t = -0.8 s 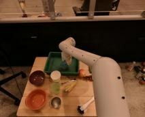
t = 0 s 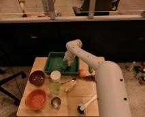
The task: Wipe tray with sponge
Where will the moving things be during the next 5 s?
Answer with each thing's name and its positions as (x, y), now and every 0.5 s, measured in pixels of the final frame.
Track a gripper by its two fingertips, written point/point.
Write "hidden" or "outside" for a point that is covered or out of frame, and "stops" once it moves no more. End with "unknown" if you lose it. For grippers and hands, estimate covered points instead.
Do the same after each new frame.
robot's right gripper: (66, 64)/(66, 63) (67, 65)/(66, 64) (69, 65)/(68, 64) (68, 64)/(67, 63) (65, 65)/(65, 65) (67, 67)/(66, 66) (69, 65)/(68, 64) (67, 64)/(67, 63) (65, 64)/(64, 64) (65, 67)/(65, 66) (68, 66)/(67, 66)

